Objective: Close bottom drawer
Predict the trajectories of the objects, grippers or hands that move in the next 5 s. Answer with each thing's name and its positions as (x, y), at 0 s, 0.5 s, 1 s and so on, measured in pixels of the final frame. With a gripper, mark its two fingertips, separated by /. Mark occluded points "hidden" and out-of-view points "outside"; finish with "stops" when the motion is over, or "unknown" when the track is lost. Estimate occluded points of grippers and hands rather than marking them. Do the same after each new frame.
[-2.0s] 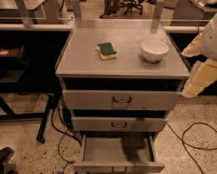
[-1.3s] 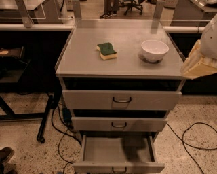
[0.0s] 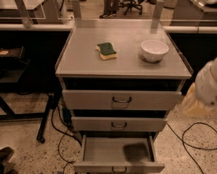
robot gripper with yellow fingers: (181, 109)/(184, 113) (179, 123)/(182, 127) (177, 138)/(180, 141) (168, 151)/(171, 154) (159, 165)/(162, 166) (152, 173)/(155, 173) (150, 173)/(154, 173) (148, 173)/(151, 173) (147, 173)/(150, 173) (145, 173)/(148, 173) (143, 173)/(146, 173)

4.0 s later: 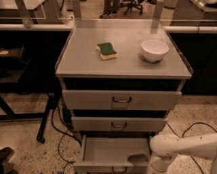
robot gripper with yellow fingers: (147, 173)/(150, 173) (145, 173)/(148, 173) (143, 173)/(146, 173) (143, 173)/(145, 173) (142, 173)/(145, 173) (142, 173)/(144, 173) (141, 173)/(143, 173) (139, 173)/(142, 173) (138, 171)/(140, 173) (139, 169)/(141, 173) (140, 169)/(142, 172)

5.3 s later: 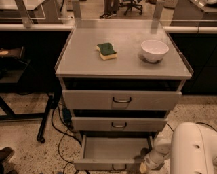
grey drawer with metal handle: (118, 150) (118, 150) (118, 150) (118, 150) (118, 149) (118, 147) (118, 143) (117, 139) (117, 136) (117, 136) (117, 133)
robot gripper with yellow fingers: (140, 168)/(142, 172) (144, 164)/(146, 167) (145, 162)/(146, 166) (146, 165)/(147, 169) (145, 165)/(147, 168) (144, 162)/(146, 165) (141, 157)/(143, 160) (140, 153)/(142, 157) (140, 148)/(141, 151) (140, 147)/(141, 150) (140, 142)/(142, 145)

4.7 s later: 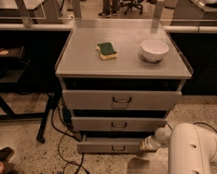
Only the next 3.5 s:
grey drawer with metal handle: (117, 135) (117, 132) (117, 130) stops
robot gripper with yellow fingers: (140, 145)/(141, 149) (141, 141)/(142, 144) (141, 140)/(143, 143) (142, 141)/(143, 144) (142, 143)/(144, 147) (142, 142)/(143, 146) (141, 140)/(143, 143) (141, 140)/(143, 144)

